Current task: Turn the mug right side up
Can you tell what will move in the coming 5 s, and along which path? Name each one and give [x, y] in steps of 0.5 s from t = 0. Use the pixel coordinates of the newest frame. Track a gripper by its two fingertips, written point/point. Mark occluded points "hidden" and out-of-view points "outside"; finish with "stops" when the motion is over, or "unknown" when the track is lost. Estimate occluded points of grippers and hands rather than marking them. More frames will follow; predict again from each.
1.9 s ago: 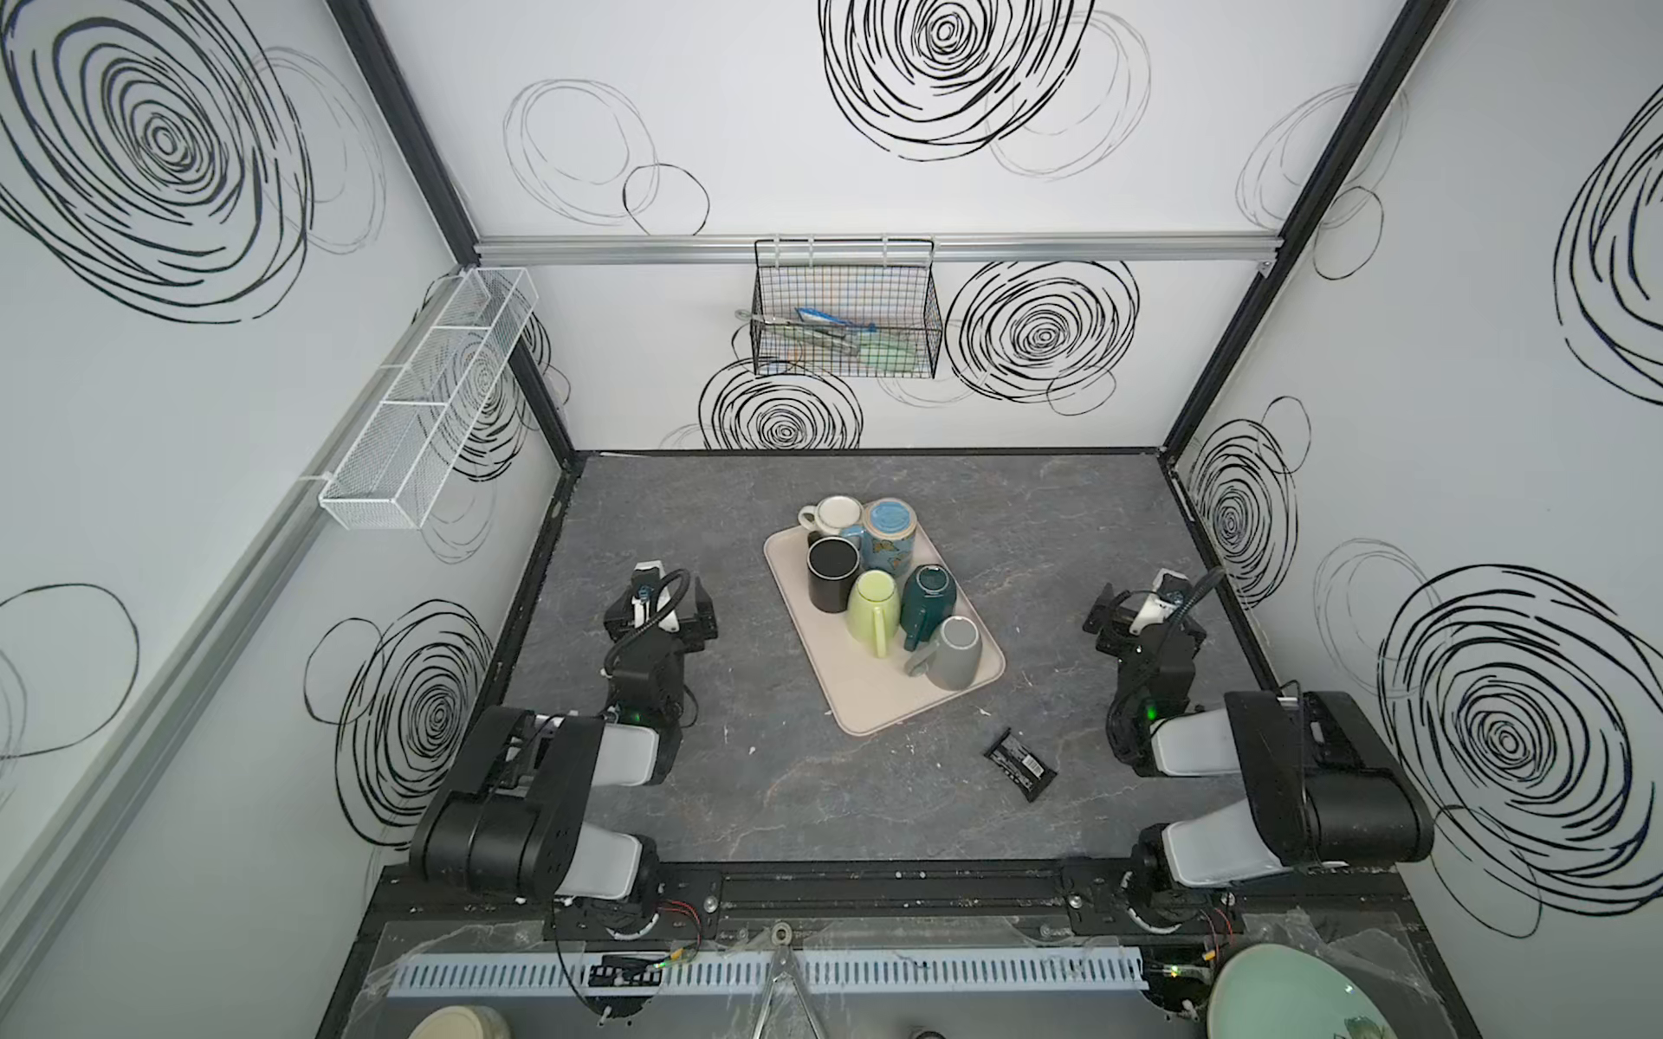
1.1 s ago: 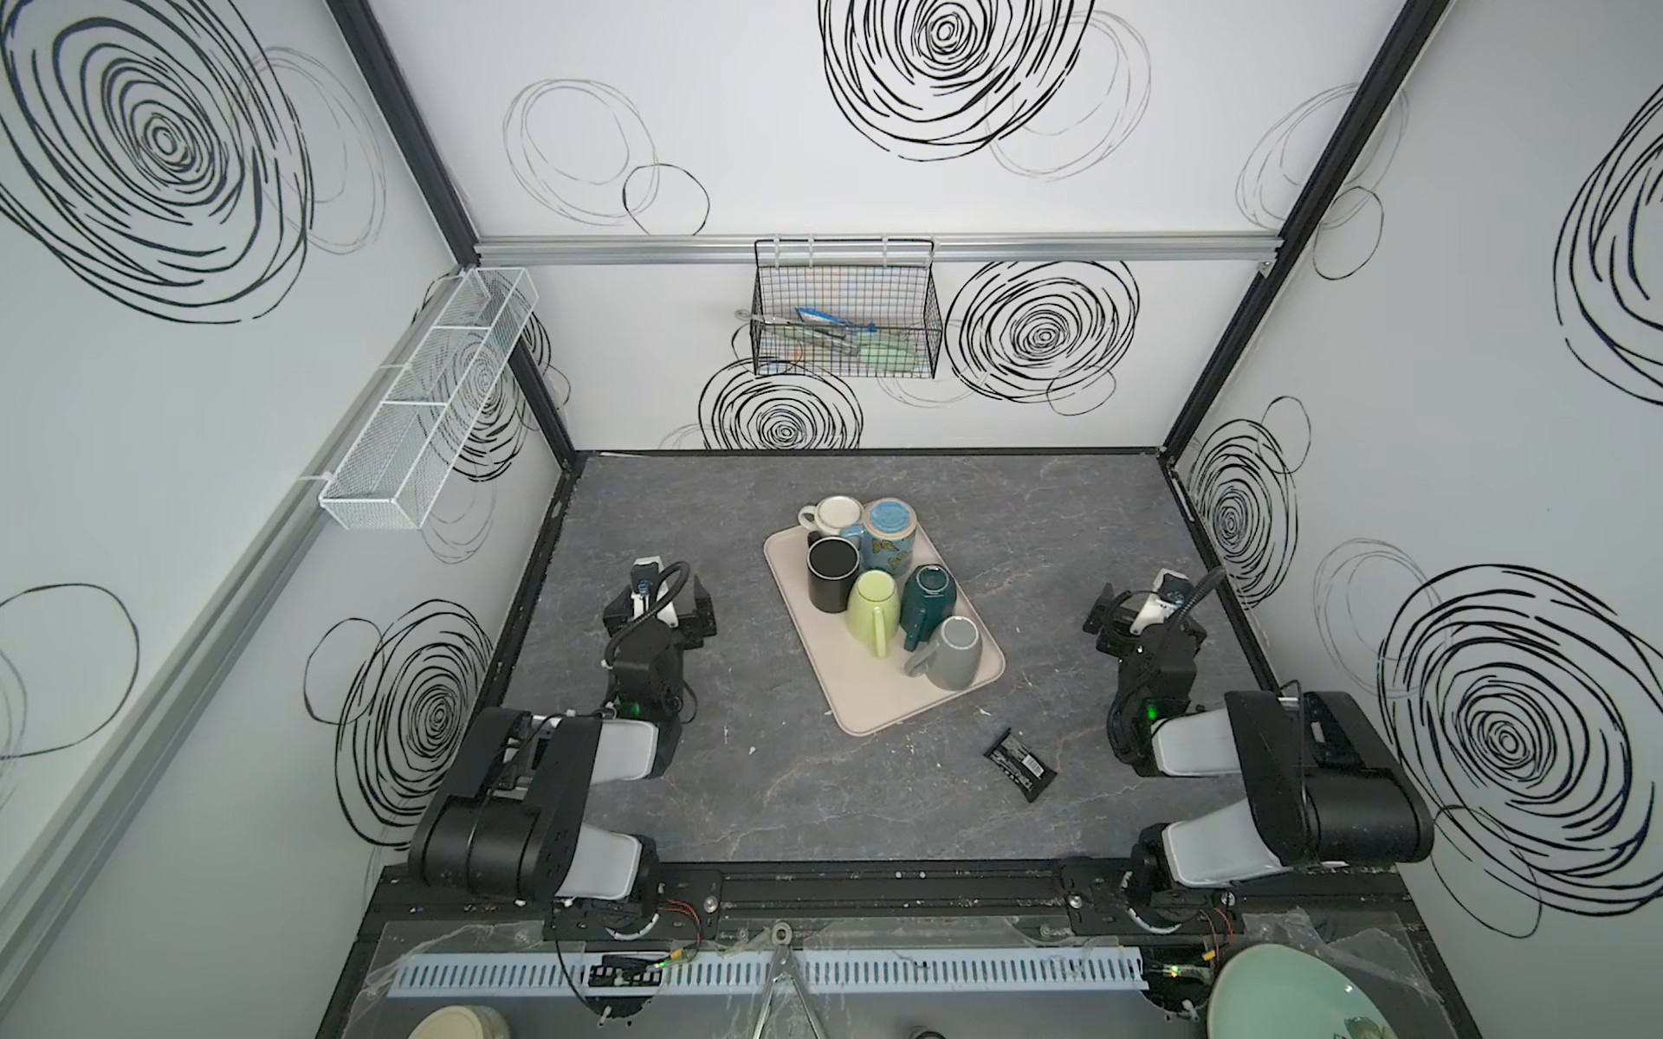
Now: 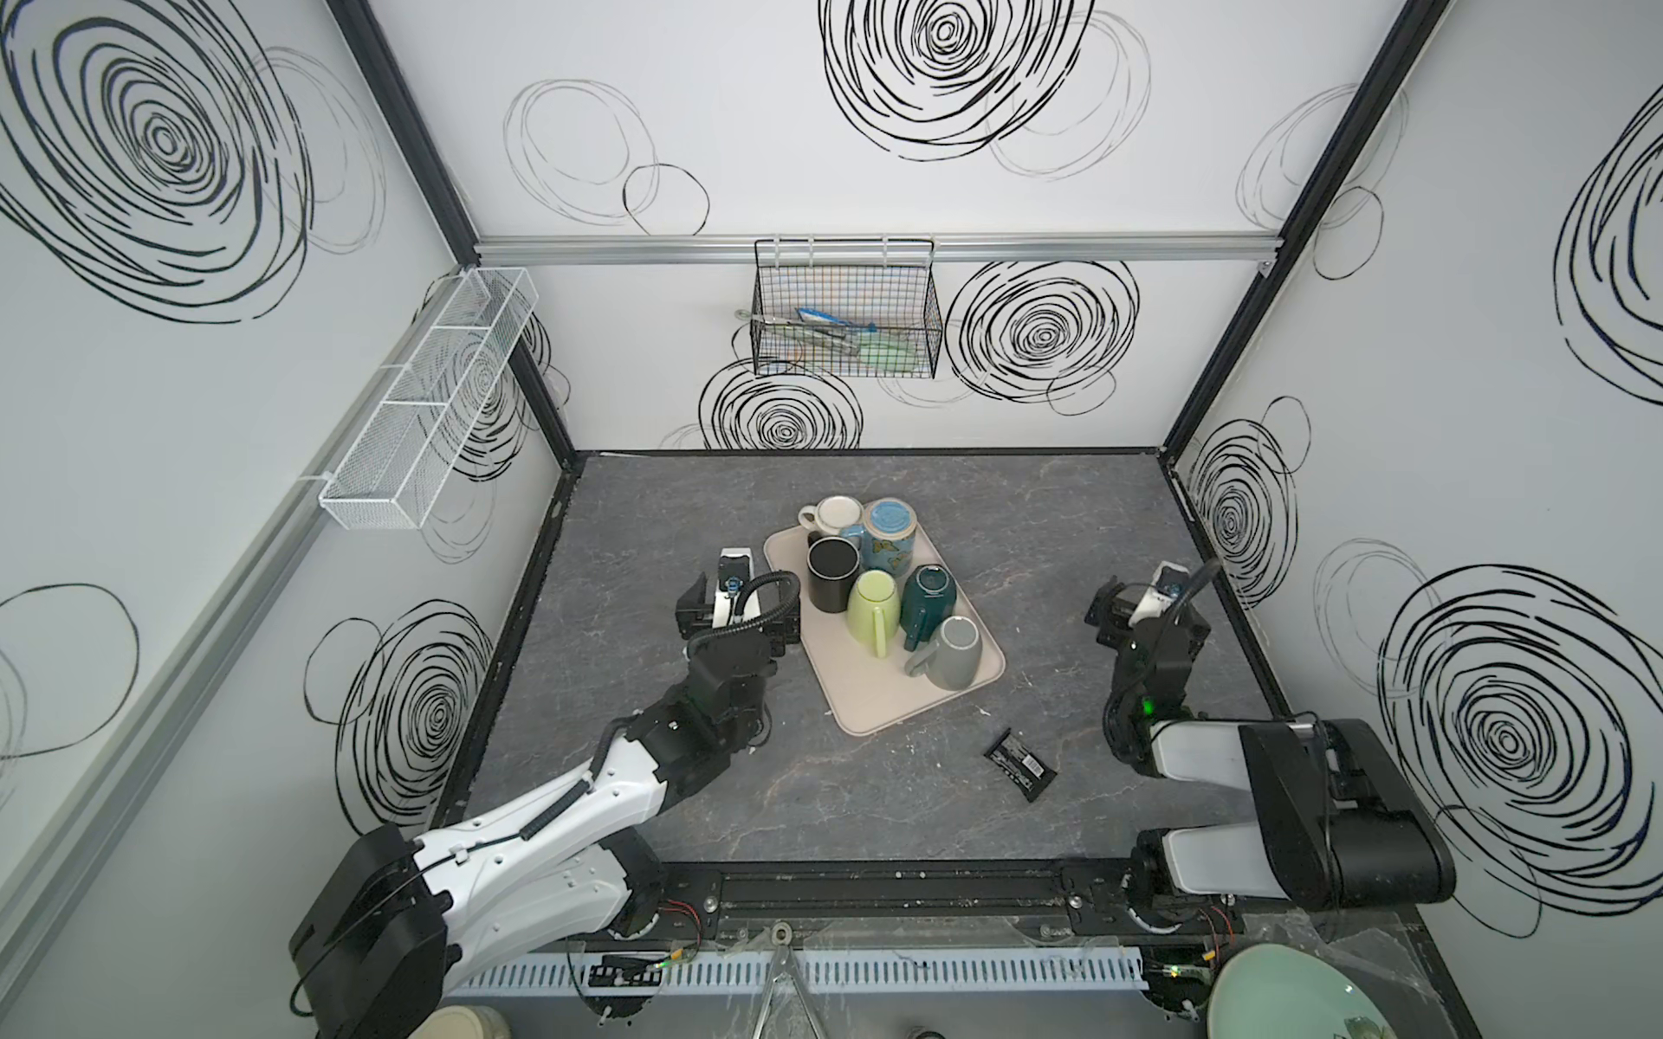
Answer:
robot's left gripper: [705, 576]/[778, 573] [729, 599]/[801, 604] [764, 622]/[831, 635] [822, 607]/[886, 627] [850, 612]/[912, 634] [851, 612]/[899, 628] [839, 616]/[878, 630] [836, 616]/[866, 627] [846, 621]/[867, 629] stops
robot's right gripper: [1114, 578]/[1184, 601] [1099, 526]/[1165, 553] [1065, 592]/[1116, 614] [1052, 614]/[1098, 629] [1043, 637]/[1090, 650] [1035, 645]/[1081, 657] stops

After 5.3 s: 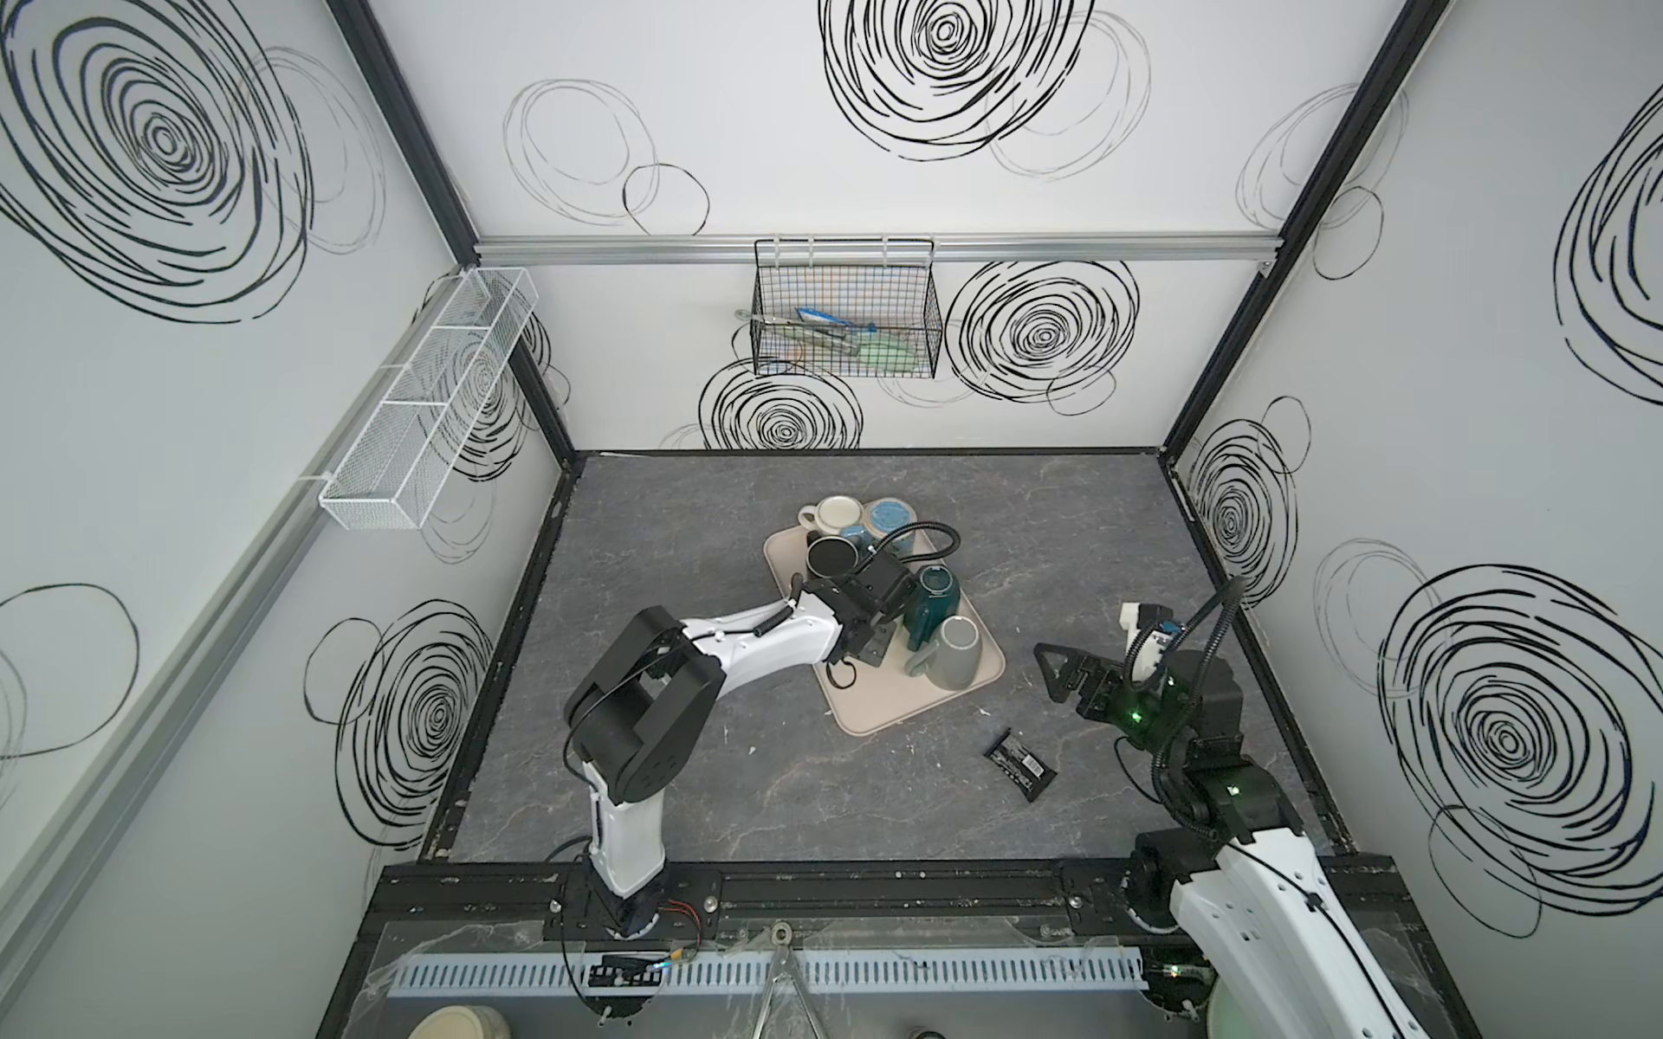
light green mug: [873, 610] [873, 610] [873, 621] [874, 633] [880, 628] [890, 616] [904, 604] [924, 593] [946, 584] [958, 582] [969, 582]
robot's left gripper: [852, 628]/[861, 632] [851, 629]/[860, 633] [840, 641]/[849, 644] [834, 650]/[843, 652] [847, 648]/[855, 650] [858, 642]/[867, 644] [874, 632]/[882, 633] [902, 621]/[909, 621] [925, 615]/[931, 615] [940, 621]/[946, 619] [956, 617]/[961, 615]
robot's right gripper: [1034, 649]/[1082, 662] [1033, 651]/[1080, 665] [1031, 653]/[1079, 667] [1022, 658]/[1065, 673] [1012, 662]/[1050, 672] [1004, 659]/[1038, 666] [983, 663]/[1015, 665] [976, 648]/[999, 647] [958, 650]/[980, 648] [963, 636]/[981, 636] [964, 628]/[980, 629]

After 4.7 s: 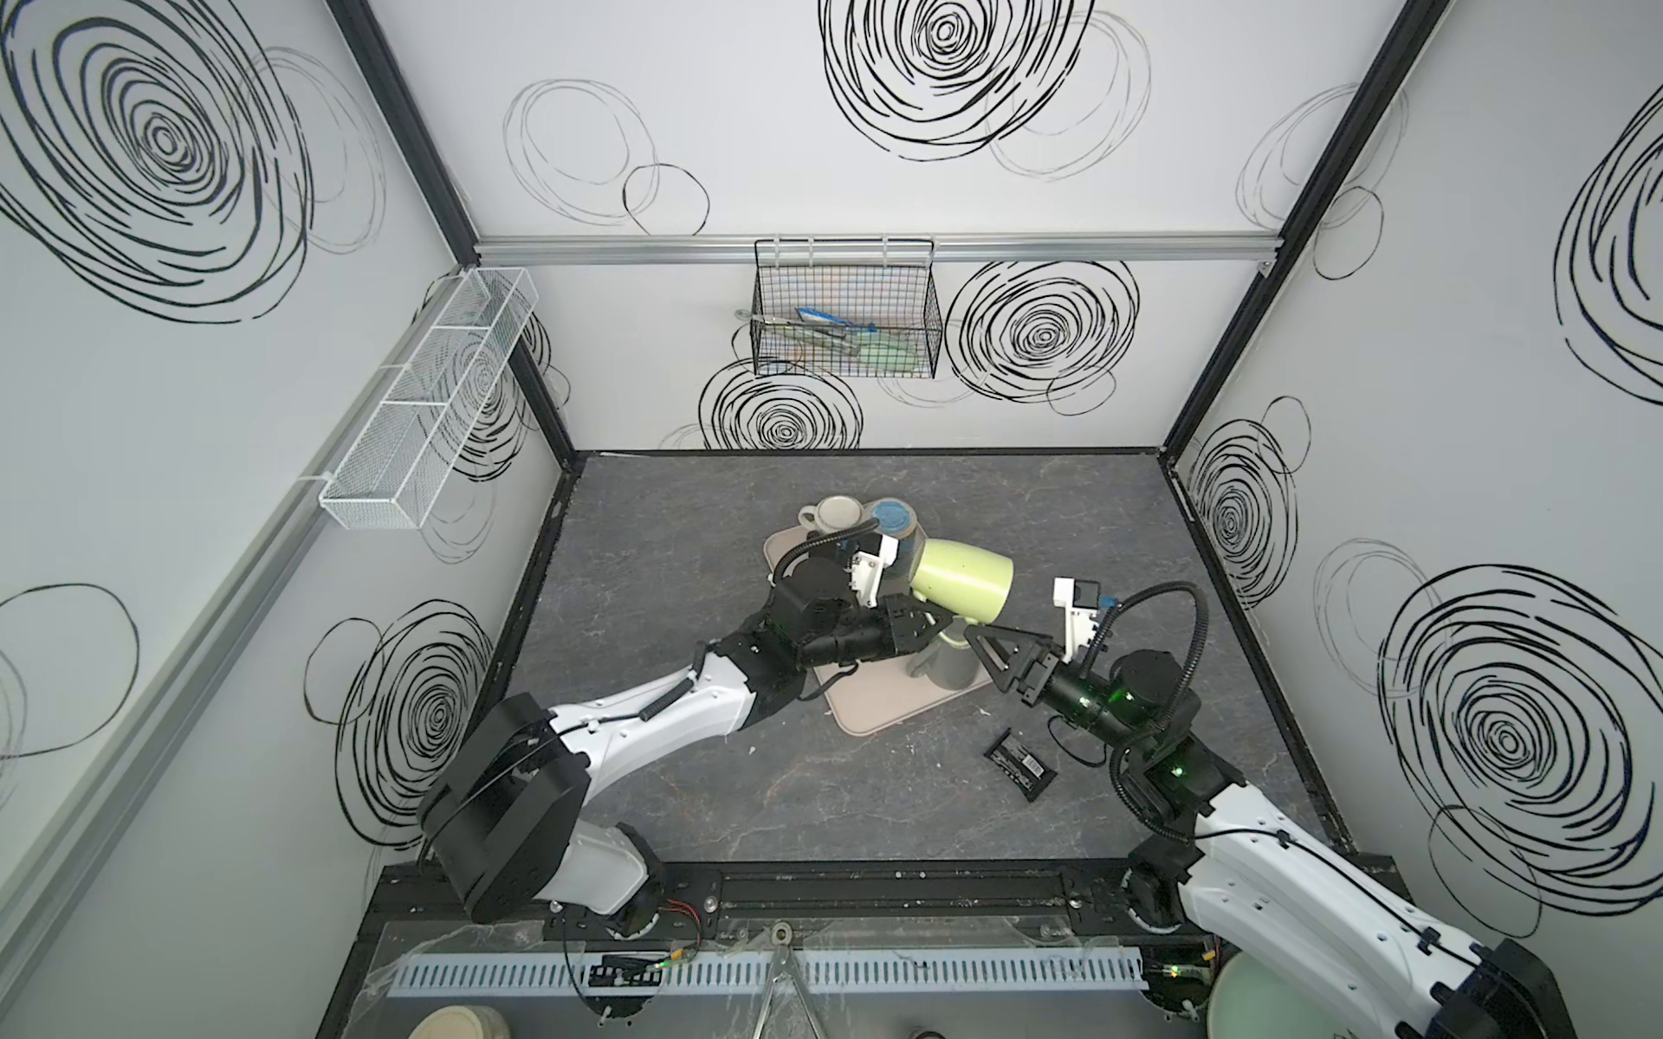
light green mug: [961, 582] [974, 582] [980, 584] [977, 582] [996, 582] [1024, 574] [1051, 553] [1067, 534] [1065, 517] [1063, 522] hidden
robot's left gripper: [946, 620]/[952, 618] [961, 619]/[966, 618] [967, 627]/[972, 625] [970, 625]/[975, 623] [947, 619]/[981, 611] [890, 603]/[925, 595] [829, 612]/[869, 606] [801, 622]/[847, 624] [788, 636]/[835, 642] [782, 658]/[832, 663] [792, 641]/[836, 643]
robot's right gripper: [966, 631]/[982, 631] [965, 627]/[979, 629] [973, 621]/[983, 622] [977, 621]/[980, 622] [993, 621]/[997, 622] [1021, 608]/[1026, 611] [1057, 578]/[1064, 582] [1058, 558]/[1067, 562] [1067, 542]/[1077, 544] [1062, 553]/[1072, 555] [1067, 566]/[1077, 568]

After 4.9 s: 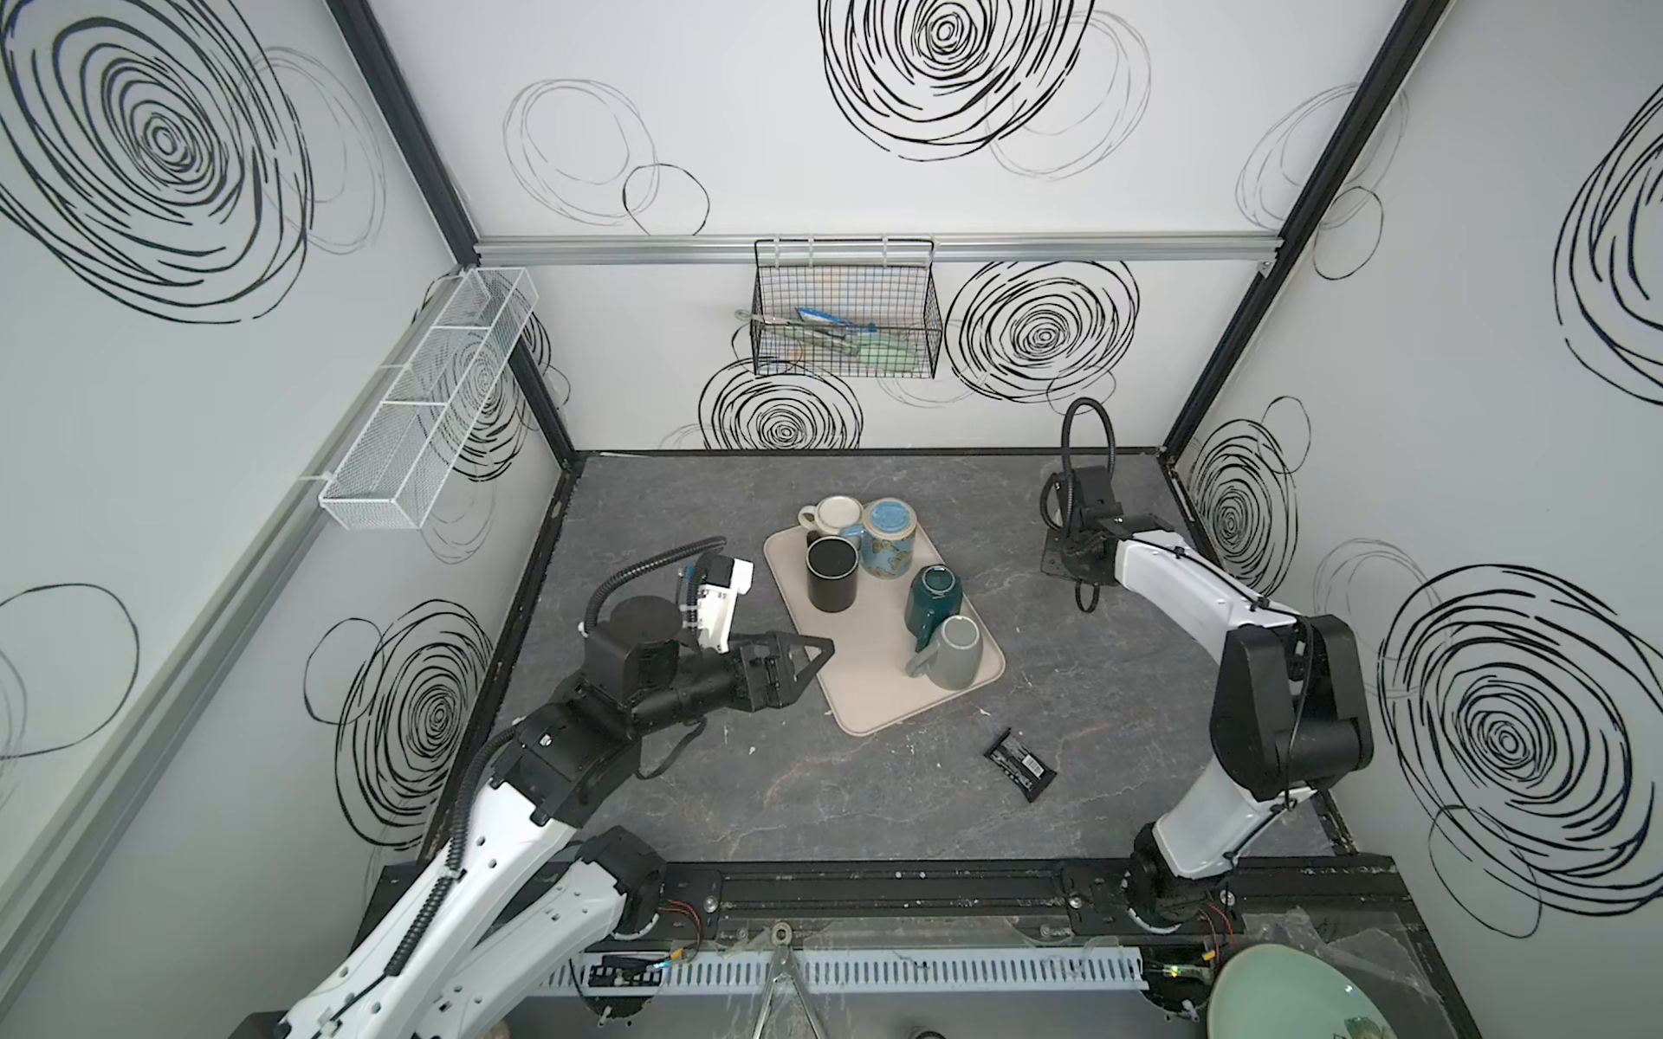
robot's left gripper: [787, 645]/[832, 647] [810, 649]/[856, 647] [808, 645]/[853, 640] [808, 642]/[853, 634] [801, 643]/[845, 637] [799, 655]/[847, 652] [823, 675]/[875, 682] [853, 676]/[907, 686] [895, 673]/[948, 687] [914, 656]/[967, 677] [932, 670]/[974, 691]
robot's right gripper: [1070, 560]/[1079, 562] [1062, 567]/[1071, 569] [1056, 565]/[1072, 568] [1044, 546]/[1089, 556] [1034, 548]/[1085, 559] [1010, 601]/[1069, 605] [1006, 636]/[1058, 640] [1013, 644]/[1063, 651] stops

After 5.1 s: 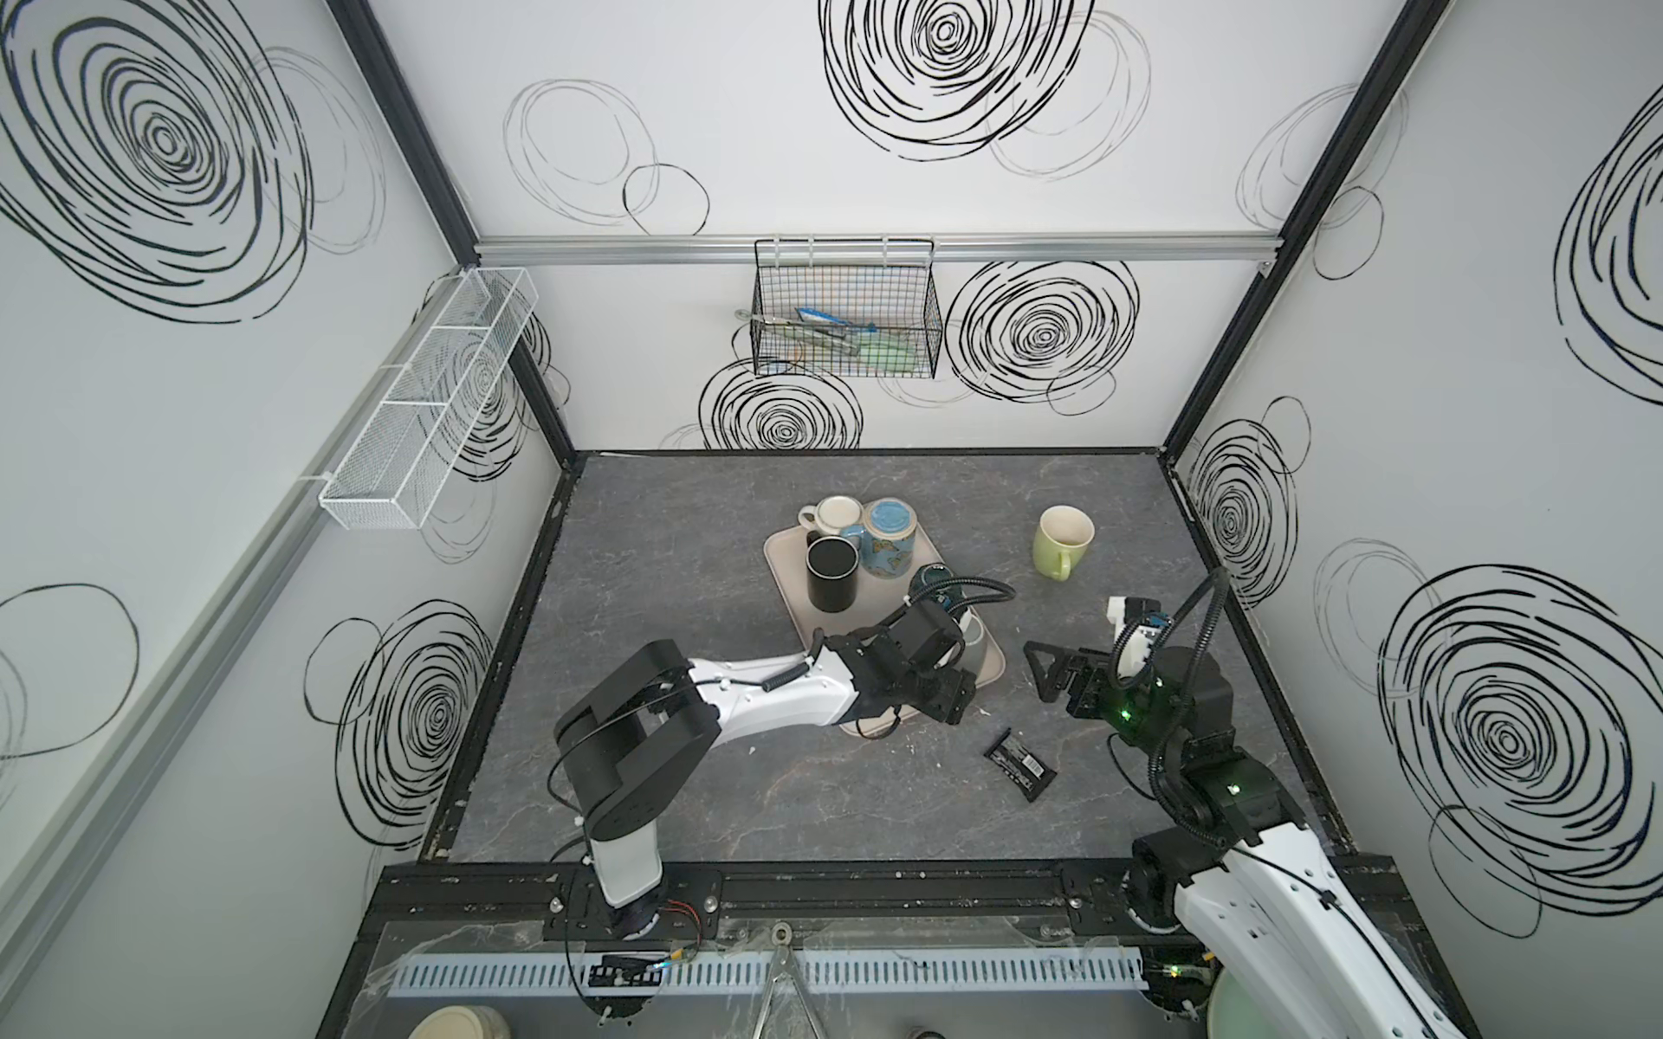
robot's left gripper: [933, 671]/[973, 692] [913, 663]/[953, 686] [903, 643]/[943, 668] [895, 648]/[929, 671] [913, 656]/[940, 675] [927, 658]/[948, 673] stops

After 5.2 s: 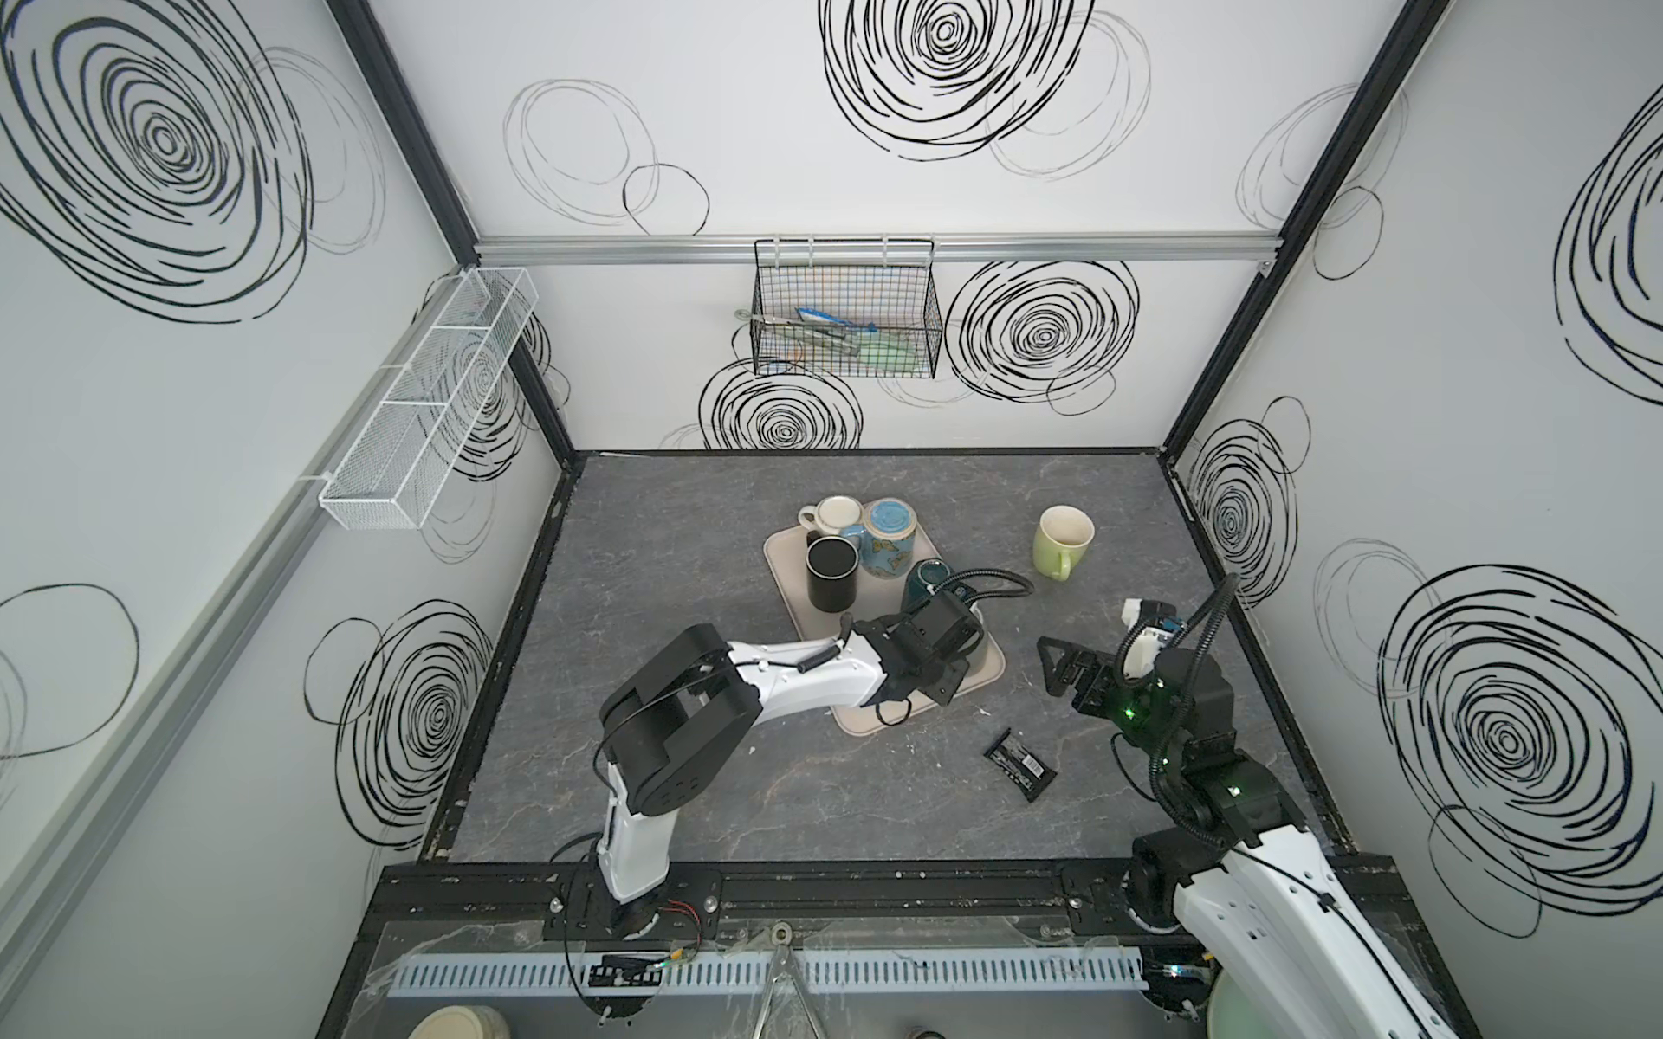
gray mug: [951, 652] [935, 645] [915, 642] [908, 631] [901, 620] [899, 610] [906, 601] [914, 591] [925, 585] [933, 583] [938, 582]
robot's left gripper: [938, 657]/[947, 663] [925, 660]/[934, 665] [890, 662]/[899, 666] [862, 653]/[871, 655] [866, 651]/[875, 652] [884, 641]/[892, 640] [893, 630]/[900, 629] [902, 620]/[907, 618] [913, 616]/[918, 614] [926, 615]/[931, 613] [927, 618]/[932, 617]
robot's right gripper: [1040, 642]/[1094, 657] [1039, 642]/[1093, 656] [1033, 646]/[1086, 660] [1015, 653]/[1059, 667] [1005, 647]/[1040, 659] [996, 647]/[1027, 657] [987, 646]/[1015, 653] [982, 642]/[1008, 647] [965, 645]/[990, 645] [960, 636]/[984, 634] [944, 646]/[966, 642]

